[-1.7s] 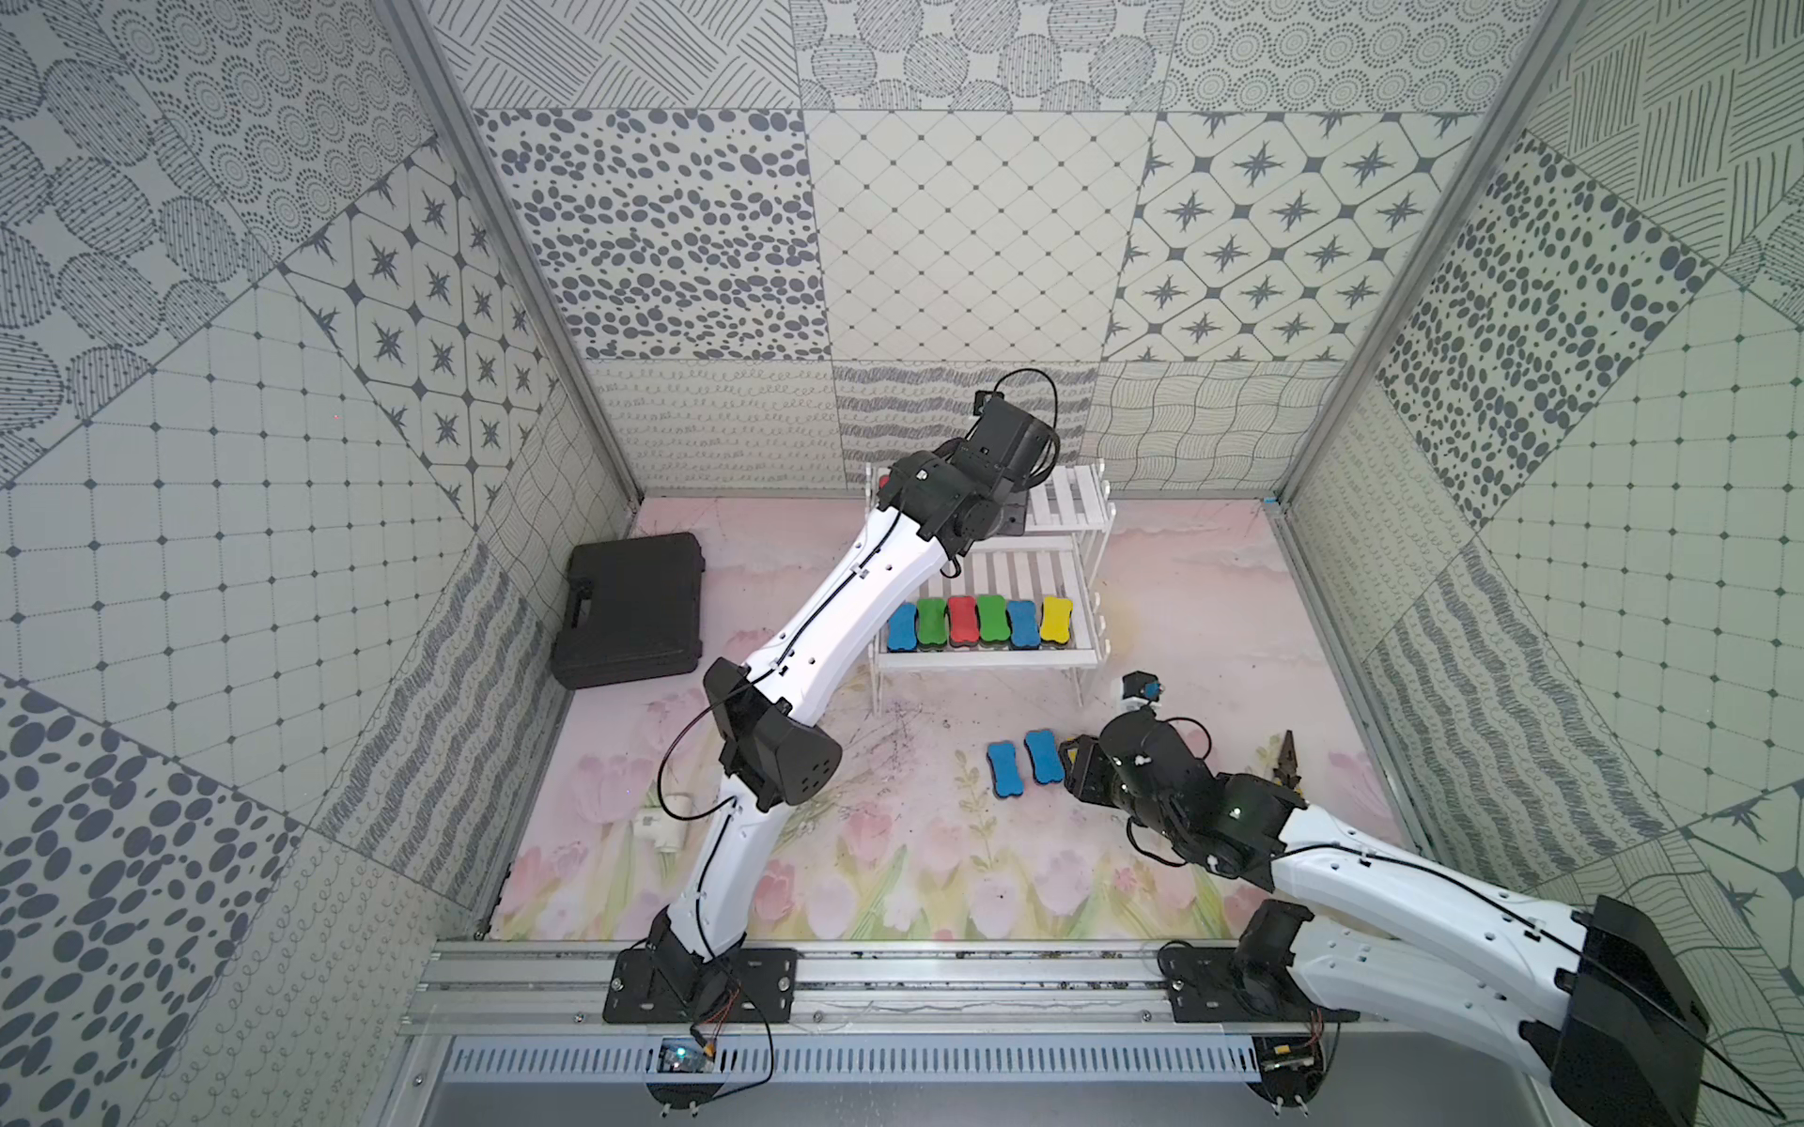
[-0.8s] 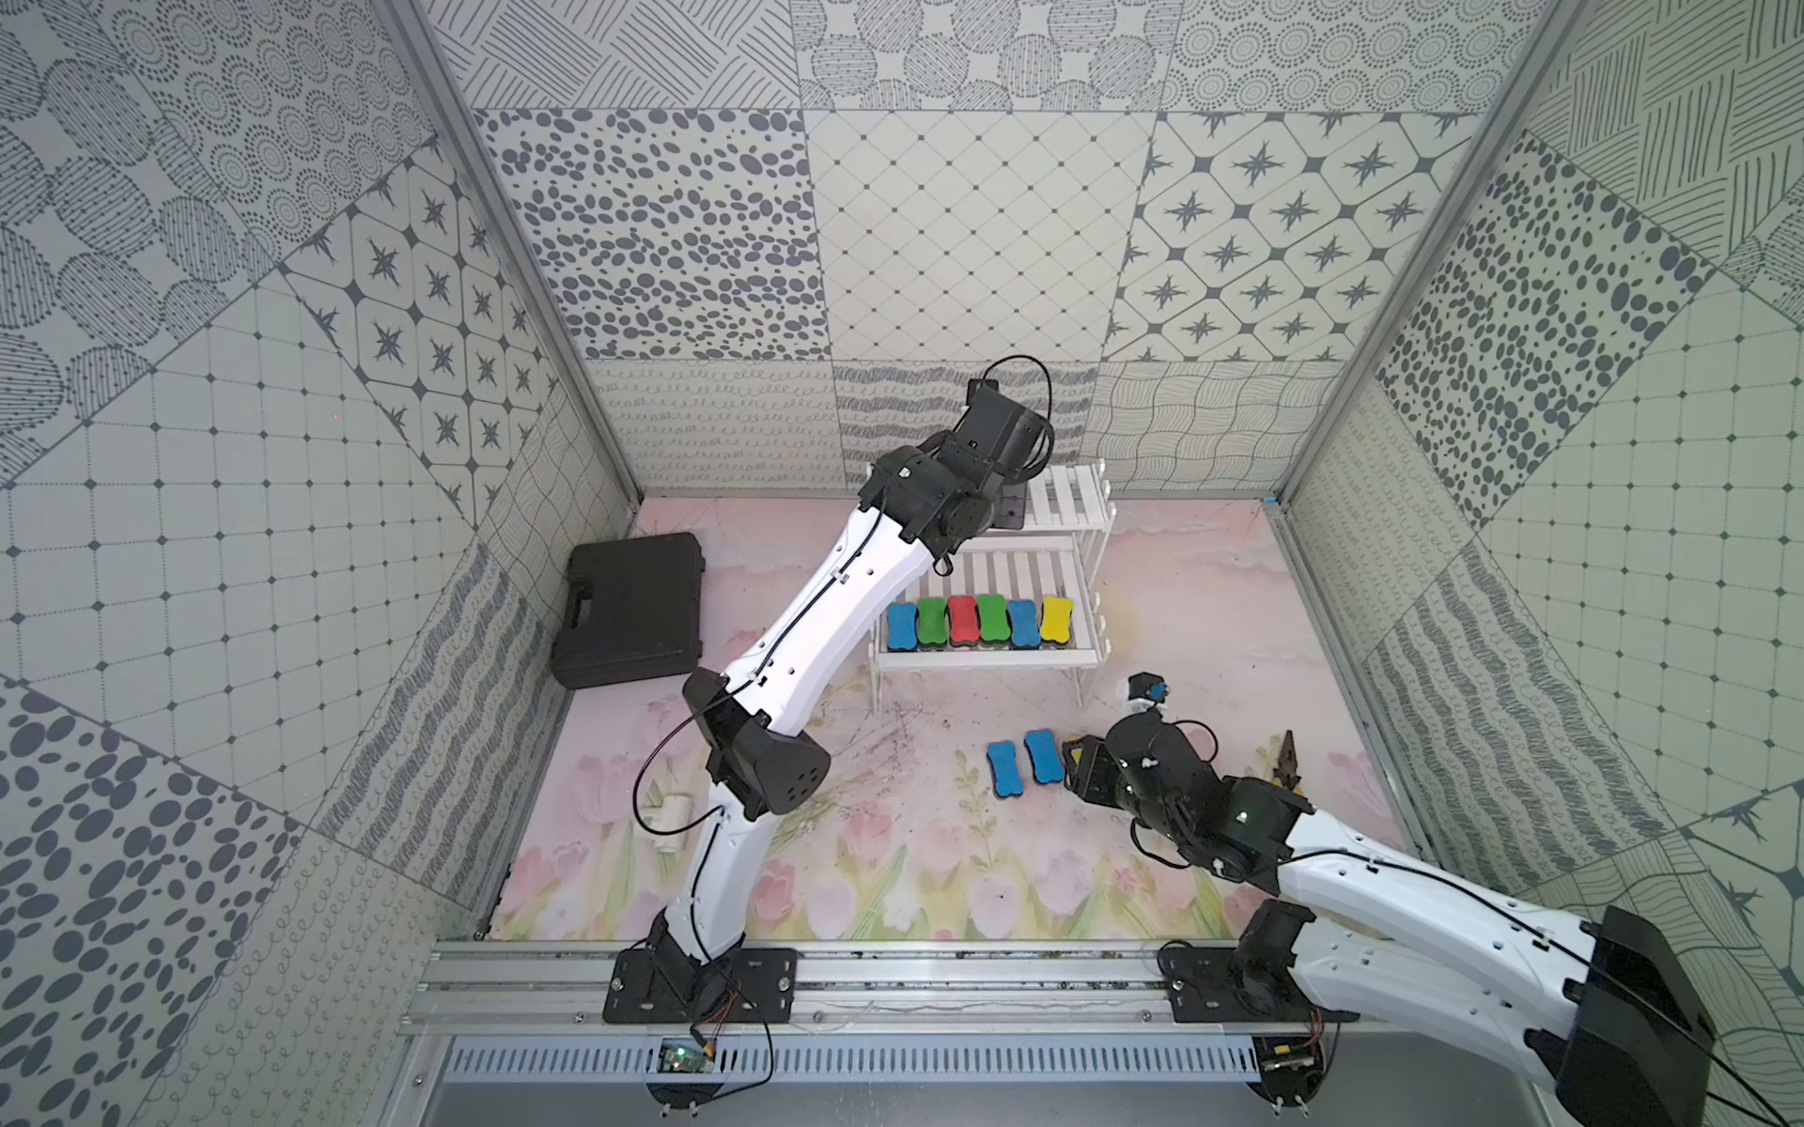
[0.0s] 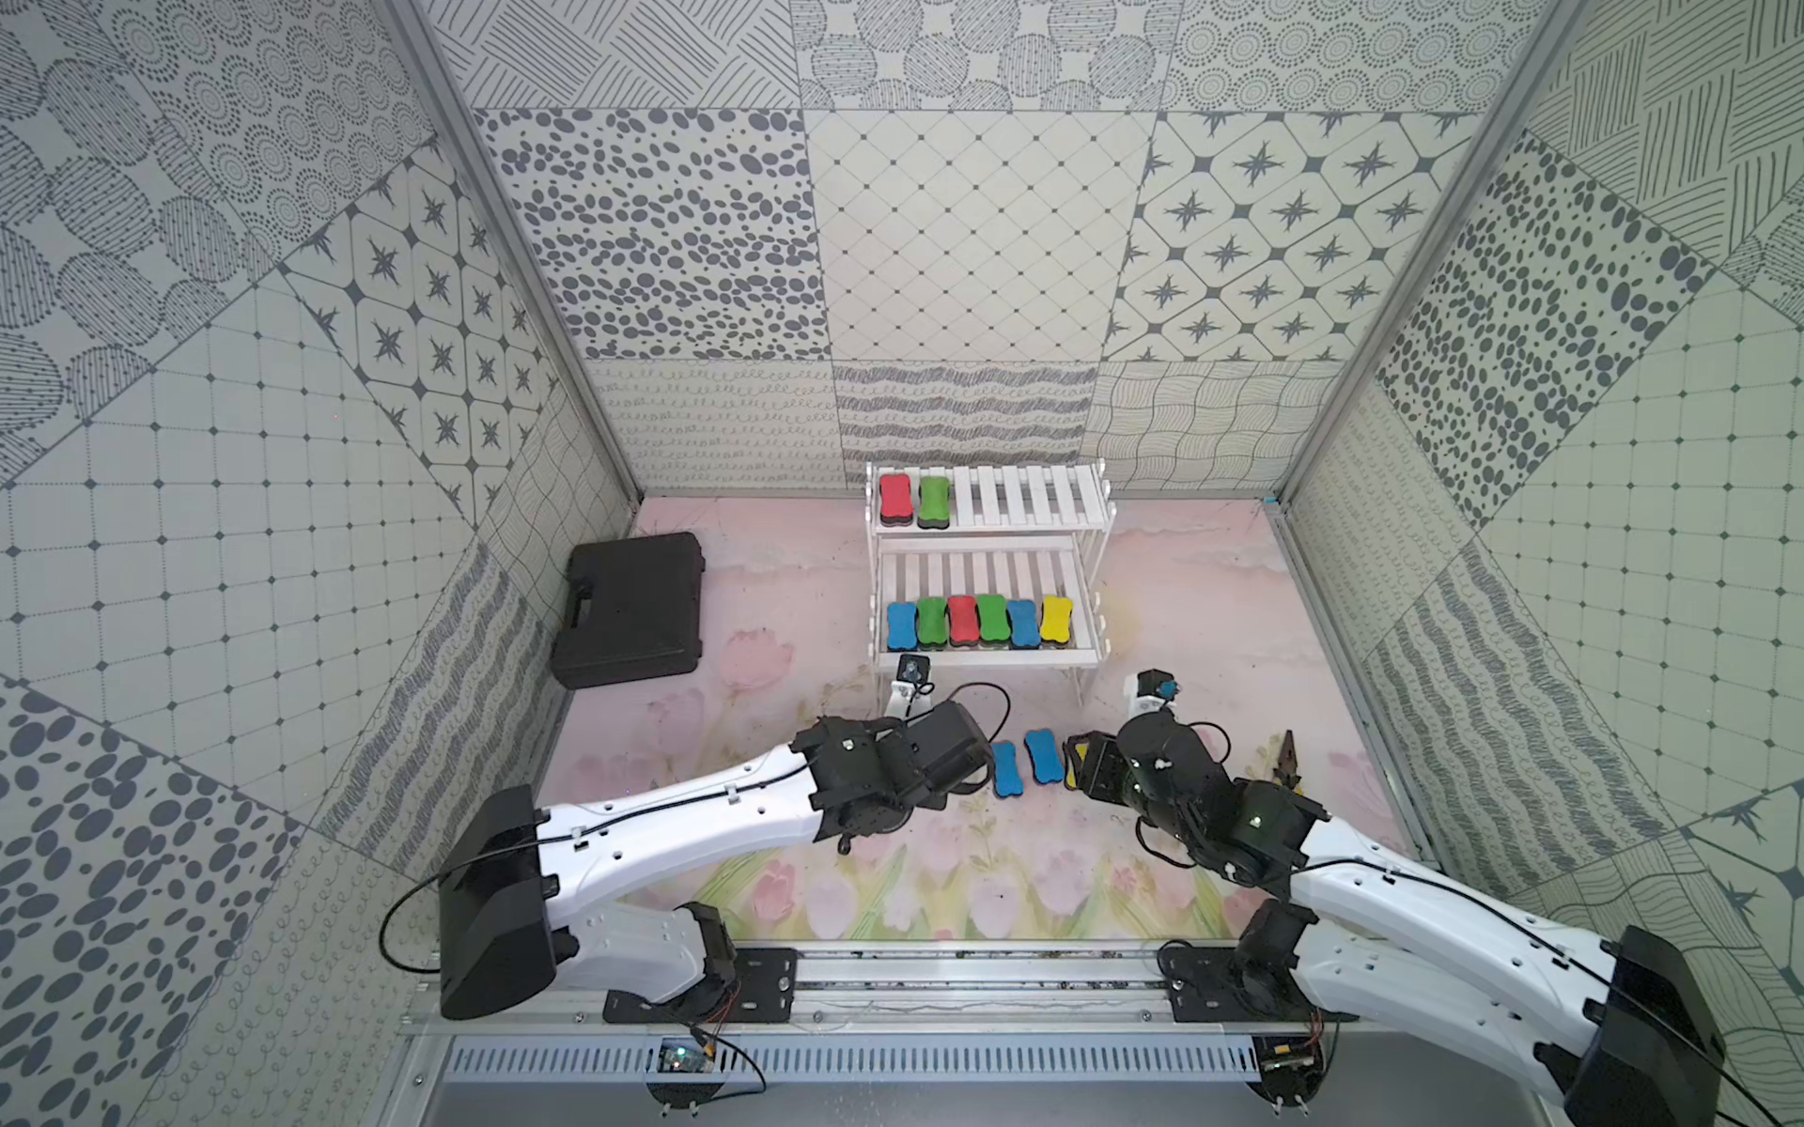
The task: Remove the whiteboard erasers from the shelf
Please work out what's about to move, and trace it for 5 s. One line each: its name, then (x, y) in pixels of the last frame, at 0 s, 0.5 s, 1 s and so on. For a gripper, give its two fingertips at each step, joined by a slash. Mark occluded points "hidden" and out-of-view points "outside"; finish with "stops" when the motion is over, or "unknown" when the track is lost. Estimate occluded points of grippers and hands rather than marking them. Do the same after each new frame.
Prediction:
robot's left gripper: (900, 748)/(927, 752) (931, 791)/(955, 792) (958, 768)/(984, 767) (960, 777)/(1016, 778) (893, 751)/(973, 752) (790, 776)/(869, 765) (769, 783)/(849, 770) stops
robot's right gripper: (1070, 742)/(1099, 750) (1079, 737)/(1108, 746) (1088, 737)/(1118, 747) (1086, 741)/(1118, 750) (1012, 627)/(1046, 628) (947, 507)/(981, 508) (928, 484)/(963, 483) (925, 496)/(961, 491) (940, 494)/(974, 490) (926, 472)/(971, 466) (922, 495)/(966, 490)

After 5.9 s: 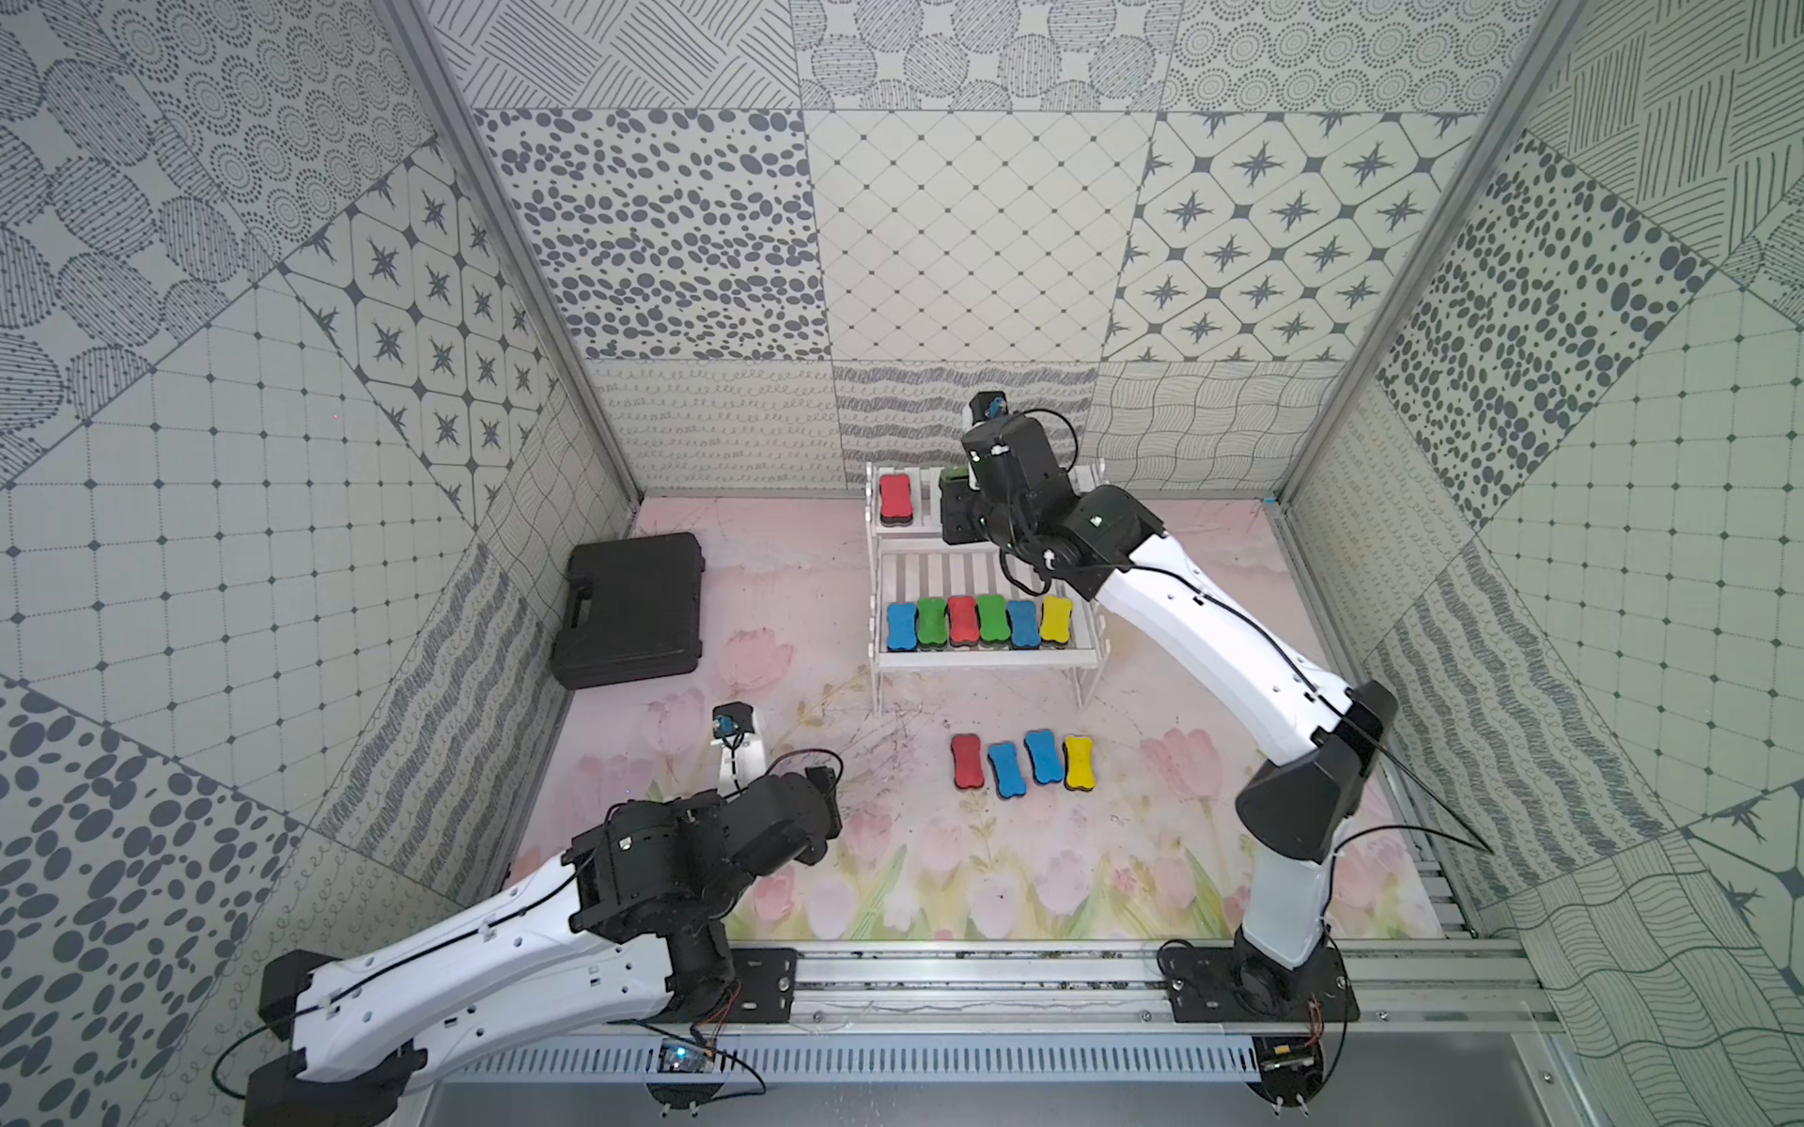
green eraser: (956, 496) (1008, 648) (952, 734) (925, 753) (925, 758) hidden (925, 758) stops
robot's left gripper: (751, 793)/(831, 775) (747, 782)/(827, 764) (731, 769)/(812, 749) (727, 765)/(809, 744) (727, 764)/(810, 743) (722, 757)/(805, 736) (757, 677)/(842, 657) (866, 533)/(933, 527) (895, 490)/(954, 489) (881, 489)/(941, 489) (881, 498)/(933, 499)
robot's right gripper: (944, 494)/(971, 491) (993, 640)/(1018, 638) (925, 753)/(949, 749) (909, 752)/(933, 751) (909, 756)/(939, 755) (904, 747)/(938, 746) (962, 702)/(993, 697) (1018, 693)/(1048, 691) (1035, 696)/(1065, 696) stops

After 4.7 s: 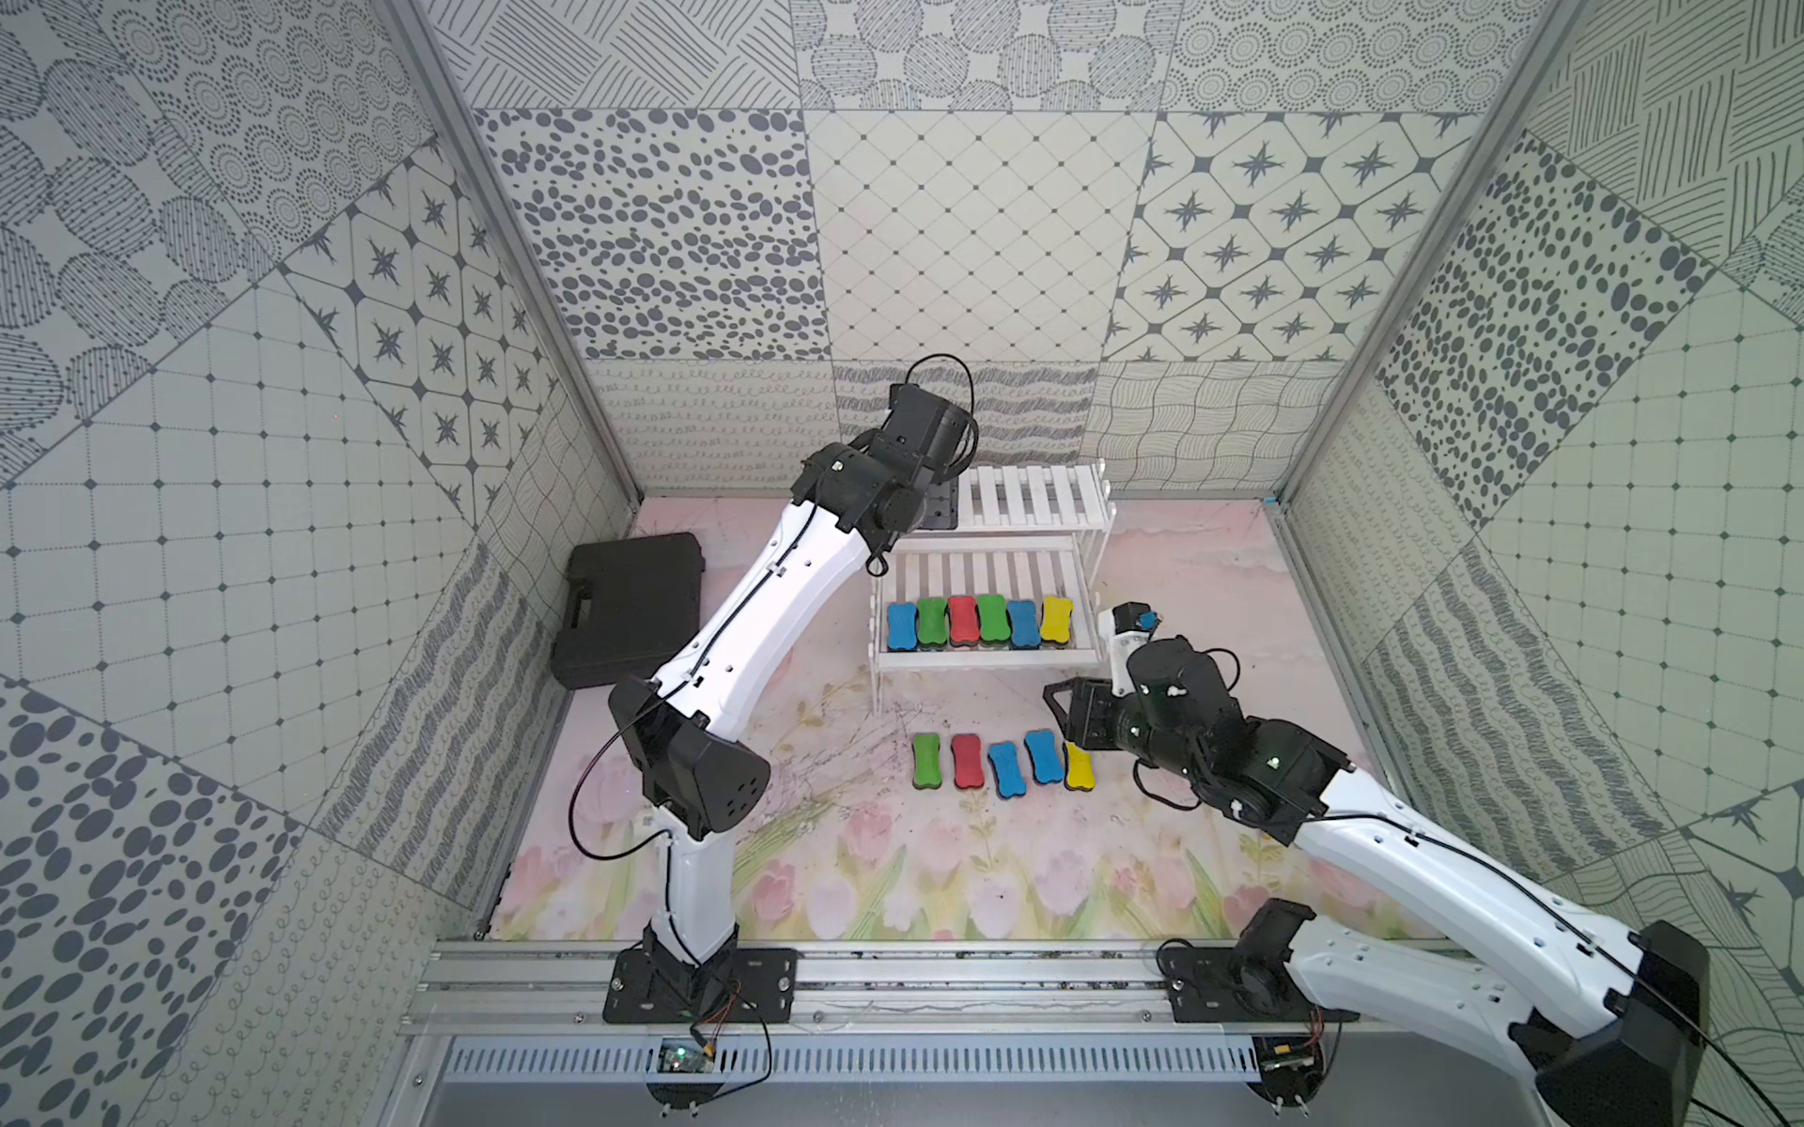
robot's left gripper: (879, 494)/(939, 495) (884, 500)/(928, 502) (891, 501)/(922, 501) (863, 567)/(897, 569) (830, 761)/(860, 764) (854, 792)/(880, 792) (872, 774)/(906, 772) (863, 767)/(917, 763) (836, 763)/(906, 752) (816, 767)/(889, 755) (809, 773)/(882, 761)
robot's right gripper: (1046, 691)/(1076, 693) (1051, 690)/(1081, 693) (1055, 689)/(1084, 692) (1065, 681)/(1094, 685) (1067, 689)/(1096, 694) (1074, 693)/(1103, 698) (1081, 698)/(1110, 703) (1085, 676)/(1115, 681) (1056, 629)/(1089, 636) (1051, 611)/(1088, 622) (1042, 612)/(1079, 623)

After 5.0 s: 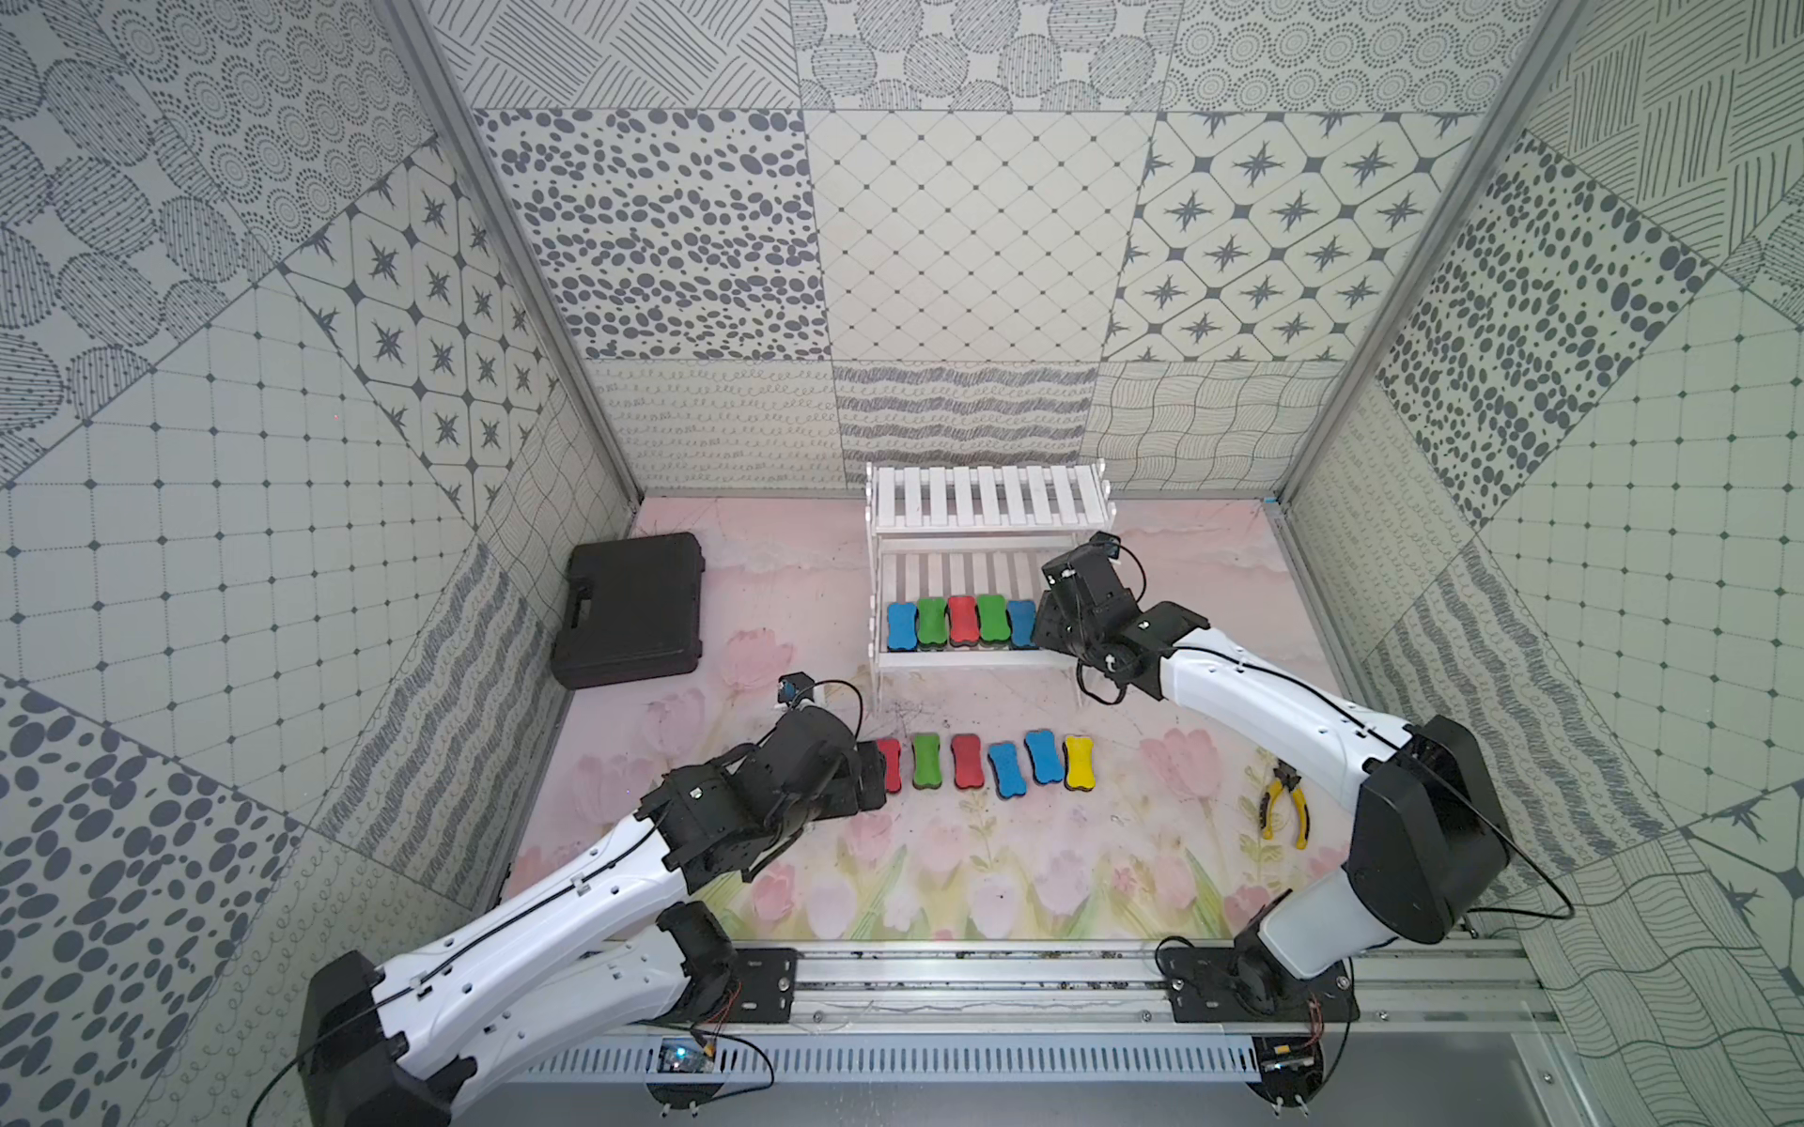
yellow eraser: hidden (1068, 614) (1082, 717) (1094, 827) stops
robot's right gripper: (1042, 612)/(1079, 623) (1045, 614)/(1071, 621) (1080, 685)/(1107, 689) (1089, 848)/(1116, 850) (1078, 835)/(1105, 837) (1071, 816)/(1112, 821) (1083, 728)/(1121, 733) (1023, 637)/(1058, 640) (1013, 614)/(1048, 619) stops

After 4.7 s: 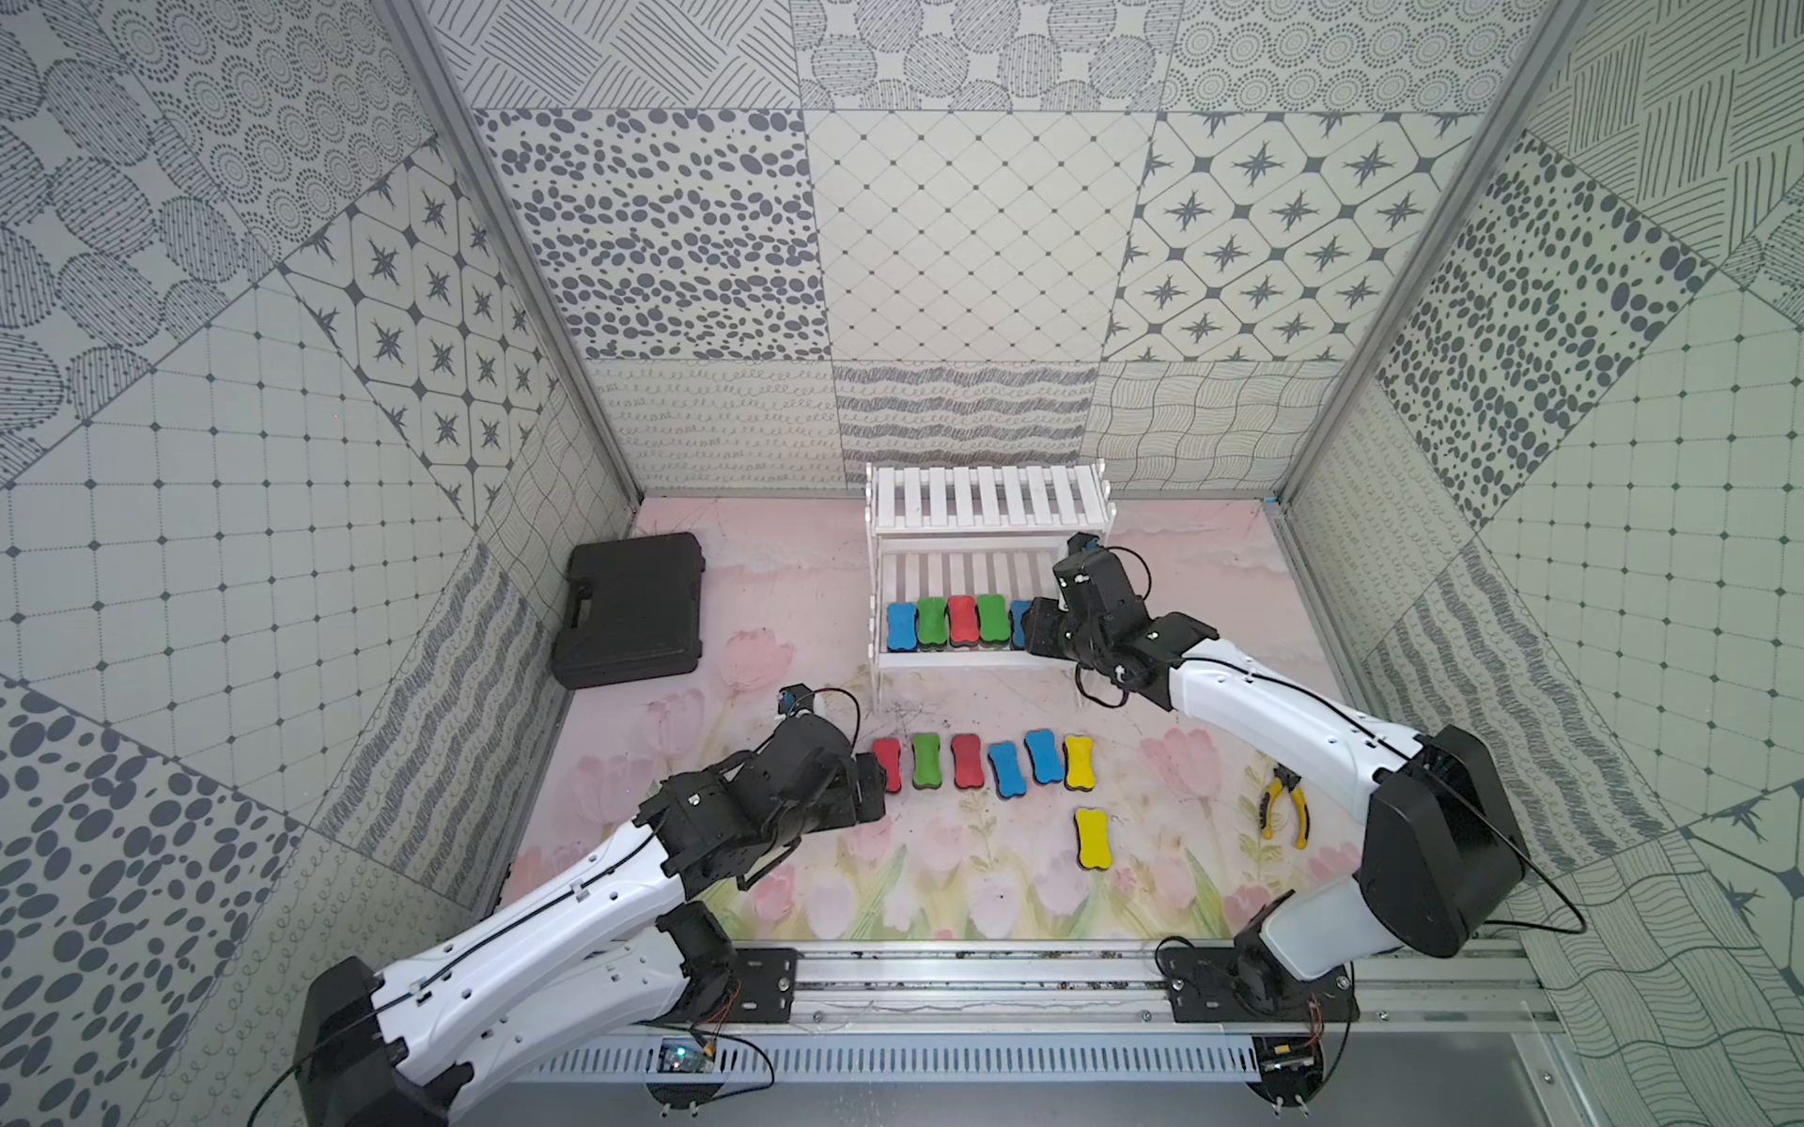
blue eraser: (1023, 623) hidden hidden hidden (1054, 656) (1054, 817) hidden hidden (1051, 834) stops
robot's right gripper: (1024, 618)/(1050, 622) (1015, 608)/(1052, 612) (1009, 618)/(1045, 620) (1017, 621)/(1043, 622) (1042, 657)/(1065, 658) (1044, 823)/(1068, 824) (1042, 830)/(1067, 832) (1030, 798)/(1063, 800) (1000, 644)/(1035, 645) (978, 618)/(1015, 619) (978, 613)/(1015, 614)

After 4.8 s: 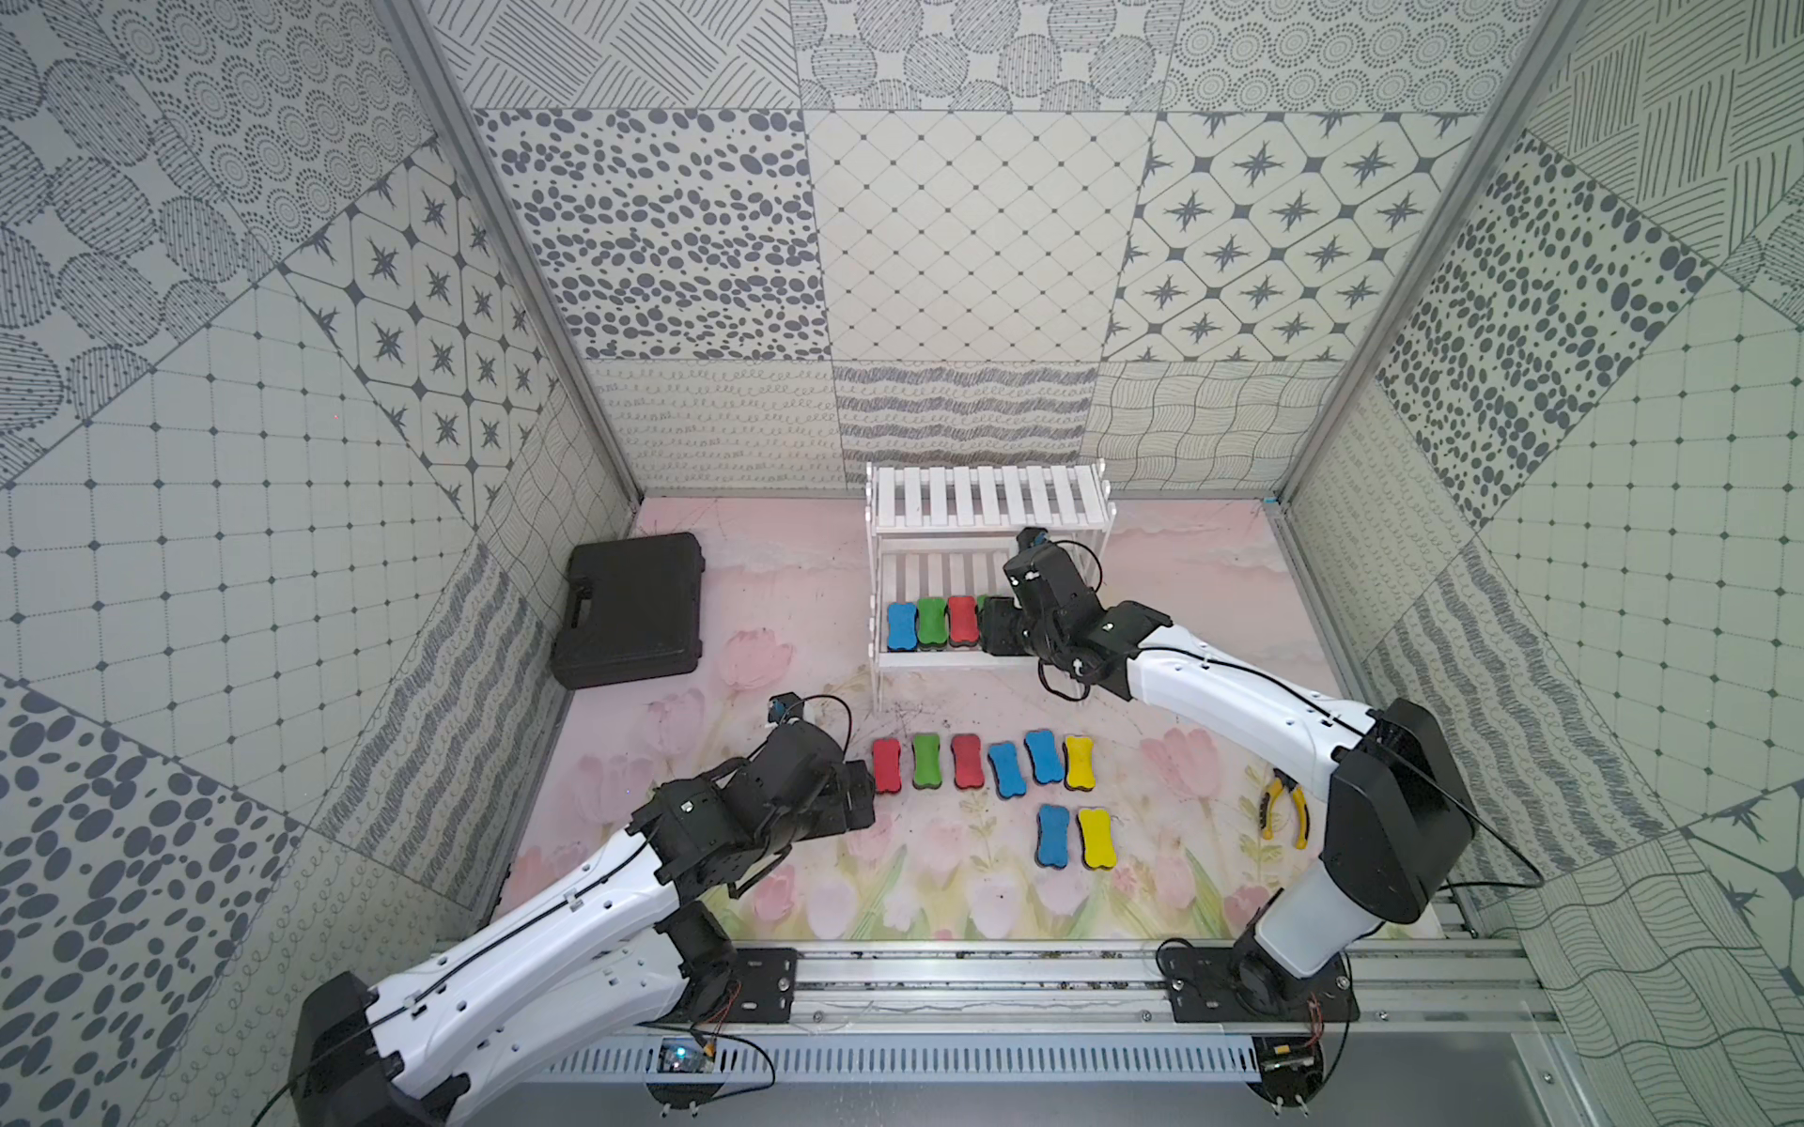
green eraser: (992, 617) hidden hidden hidden (1019, 663) (1014, 777) hidden (1015, 831) stops
robot's left gripper: (799, 798)/(871, 784) (799, 798)/(871, 784) (799, 798)/(871, 783) (799, 798)/(871, 783) (799, 795)/(872, 780) (799, 795)/(872, 781) (799, 795)/(872, 781) (799, 796)/(872, 782) (805, 791)/(878, 778) (891, 714)/(957, 716) (965, 628)/(1025, 636)
robot's right gripper: (979, 617)/(1016, 618) (977, 614)/(1011, 615) (985, 615)/(1015, 616) (992, 615)/(1015, 615) (1016, 685)/(1038, 686) (1006, 817)/(1028, 819) (1000, 829)/(1022, 831) (1000, 824)/(1027, 828) (999, 807)/(1031, 811) (1053, 760)/(1081, 763) (1078, 760)/(1106, 765)

